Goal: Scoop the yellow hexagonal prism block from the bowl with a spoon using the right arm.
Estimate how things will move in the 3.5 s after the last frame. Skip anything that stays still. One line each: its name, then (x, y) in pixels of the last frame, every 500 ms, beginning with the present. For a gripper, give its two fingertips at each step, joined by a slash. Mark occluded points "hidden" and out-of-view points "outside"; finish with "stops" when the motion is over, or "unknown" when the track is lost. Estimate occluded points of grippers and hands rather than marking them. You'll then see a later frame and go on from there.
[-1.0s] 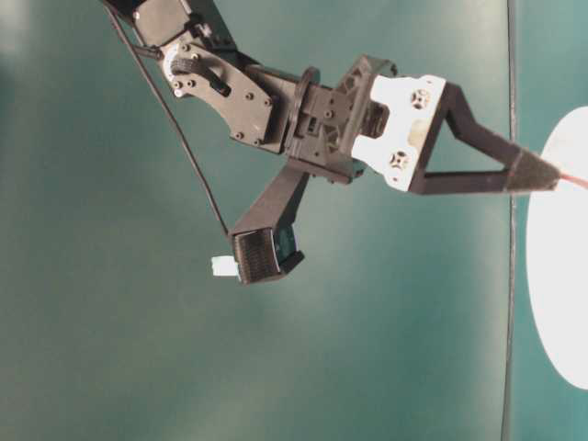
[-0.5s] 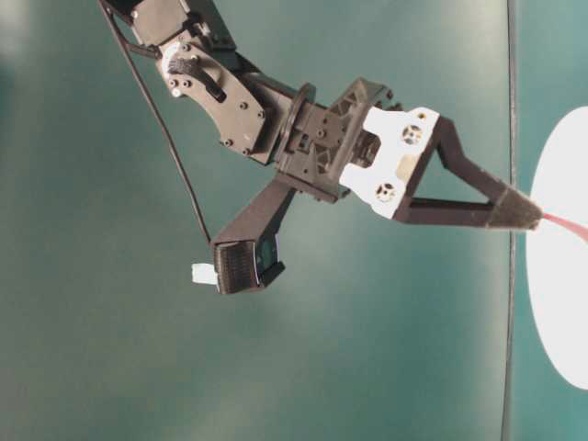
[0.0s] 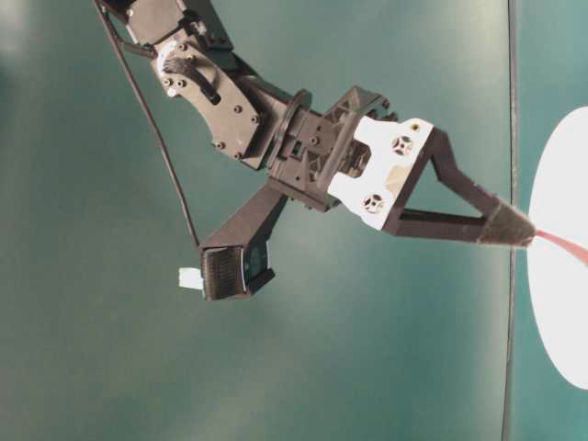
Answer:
red plastic spoon: (554, 240) (544, 250) (523, 245) (486, 241) (403, 217) (331, 182) (313, 176) (308, 179)
yellow hexagonal prism block: hidden hidden hidden (536, 332) (427, 300) (339, 265) (319, 260) (313, 261)
robot's right gripper: (513, 252)/(505, 239) (503, 263)/(496, 249) (484, 267)/(479, 253) (446, 246)/(445, 233) (372, 210)/(375, 202) (273, 146)/(279, 152) (273, 145)/(279, 151) (267, 147)/(274, 152)

